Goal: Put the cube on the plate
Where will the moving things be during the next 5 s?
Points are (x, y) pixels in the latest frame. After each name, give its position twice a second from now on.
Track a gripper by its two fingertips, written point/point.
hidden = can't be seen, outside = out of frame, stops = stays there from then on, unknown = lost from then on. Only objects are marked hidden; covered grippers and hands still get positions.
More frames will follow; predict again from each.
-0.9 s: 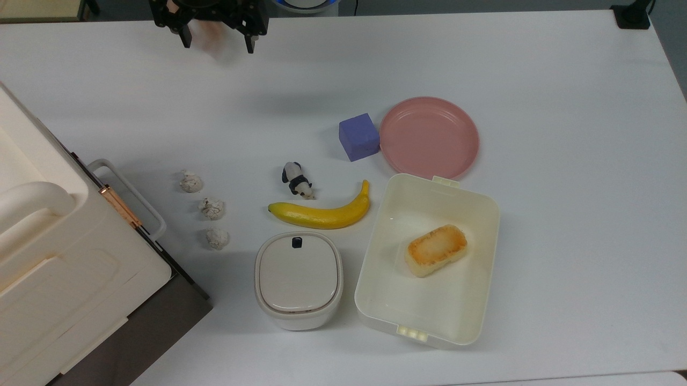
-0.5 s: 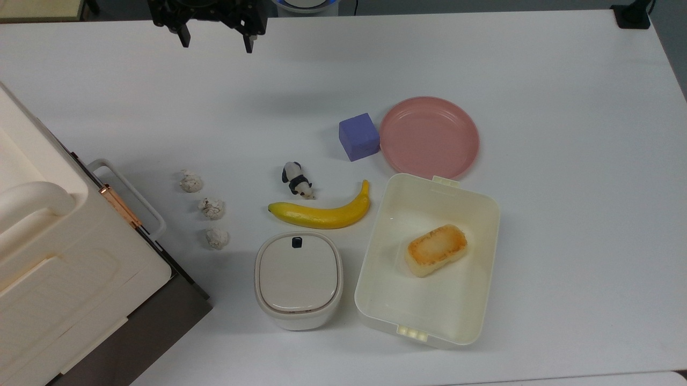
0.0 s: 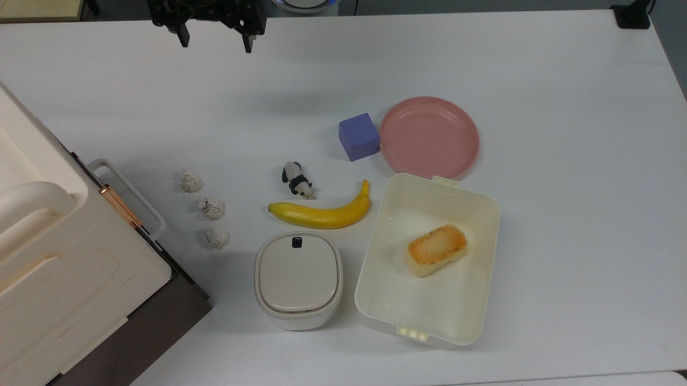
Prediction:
purple cube: (360, 137) (360, 137) (360, 137) (360, 137) (360, 136) (366, 129) (404, 99) (434, 87) (431, 98) (426, 98) (425, 99)
pink plate: (429, 139) (429, 139) (429, 139) (429, 139) (429, 136) (439, 103) stops
gripper: (191, 44)/(248, 49) (195, 51)/(252, 57) (256, 96)/(309, 91) (320, 120)/(365, 108) (342, 145)/(380, 133) (352, 136)/(377, 128) (387, 106)/(411, 96) (420, 90)/(448, 80) (417, 96)/(458, 85) (366, 72)/(417, 67) (240, 55)/(294, 66)

